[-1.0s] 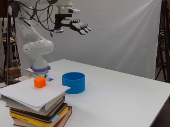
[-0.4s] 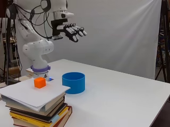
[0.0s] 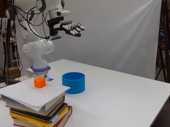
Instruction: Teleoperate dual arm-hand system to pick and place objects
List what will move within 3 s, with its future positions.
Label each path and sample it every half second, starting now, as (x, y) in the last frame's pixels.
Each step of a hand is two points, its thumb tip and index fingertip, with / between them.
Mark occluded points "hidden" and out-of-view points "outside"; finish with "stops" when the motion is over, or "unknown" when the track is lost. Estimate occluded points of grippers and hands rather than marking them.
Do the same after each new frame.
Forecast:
orange cube: (40, 83) (40, 83) (42, 81) (45, 78) (52, 73) (68, 64) (76, 70)
robot hand: (80, 35)/(84, 29) (55, 57)/(40, 58) (52, 67)/(37, 69) (53, 73)/(45, 75) (60, 74)/(57, 75) (73, 65)/(76, 64) (80, 69)/(84, 68)

